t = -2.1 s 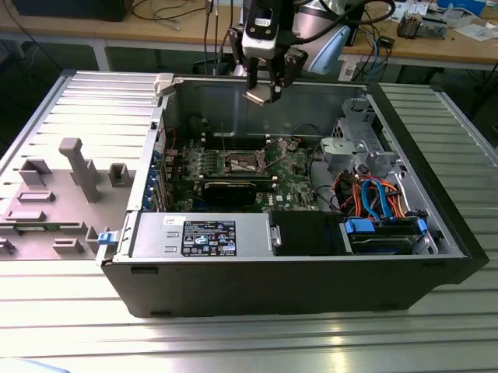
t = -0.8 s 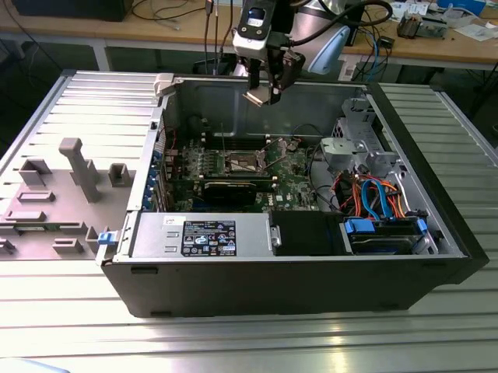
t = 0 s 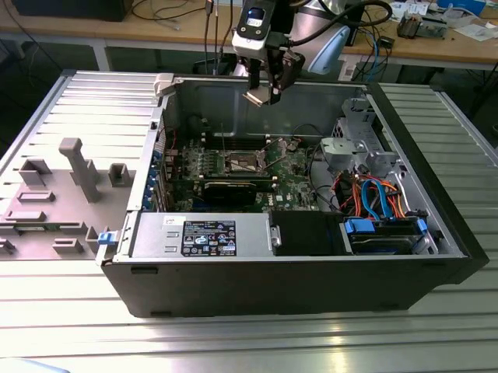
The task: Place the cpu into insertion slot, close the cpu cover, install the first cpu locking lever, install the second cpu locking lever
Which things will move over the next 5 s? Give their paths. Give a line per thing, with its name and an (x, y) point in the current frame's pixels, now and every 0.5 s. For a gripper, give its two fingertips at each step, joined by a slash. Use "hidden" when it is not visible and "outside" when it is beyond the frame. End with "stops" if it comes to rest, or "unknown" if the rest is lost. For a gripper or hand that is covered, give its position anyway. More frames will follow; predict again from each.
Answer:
gripper: (271, 103)/(254, 91) (271, 104)/(255, 92) (271, 105)/(256, 93) (271, 107)/(256, 94) (270, 108)/(257, 94) (270, 109)/(258, 95) (269, 110)/(258, 96) (269, 111)/(259, 97) stops

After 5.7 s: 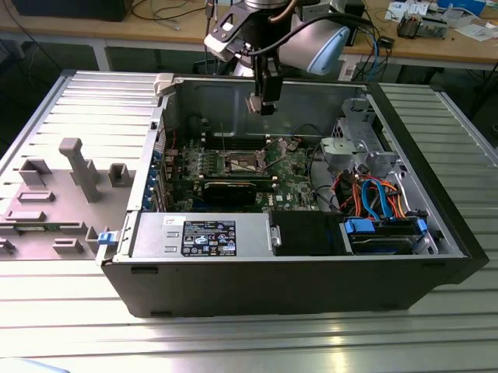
silver cpu chip: (261, 104) (261, 106) (259, 108) (256, 110) (254, 113) (252, 117) (251, 123) (250, 128) (249, 133) (248, 136) (247, 140)
gripper: (266, 114)/(261, 99) (265, 115)/(261, 100) (264, 118)/(261, 103) (260, 119)/(258, 104) (259, 122)/(257, 107) (256, 126)/(255, 111) (254, 131)/(252, 116) (252, 136)/(251, 121) (252, 140)/(250, 125) (251, 144)/(250, 130) (251, 148)/(249, 133)

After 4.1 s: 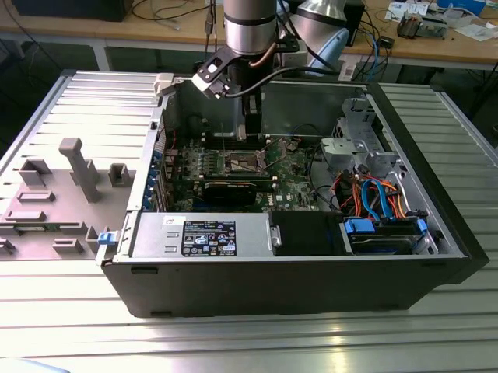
silver cpu chip: (249, 134) (248, 137) (247, 140) (246, 144) (245, 147) (244, 150) (243, 153) (243, 155) (243, 156) stops
gripper: (252, 141)/(250, 126) (251, 145)/(250, 131) (250, 148)/(249, 133) (249, 153)/(248, 138) (247, 156)/(246, 141) (246, 159)/(245, 144) (246, 161)/(245, 147) (245, 164)/(244, 150) stops

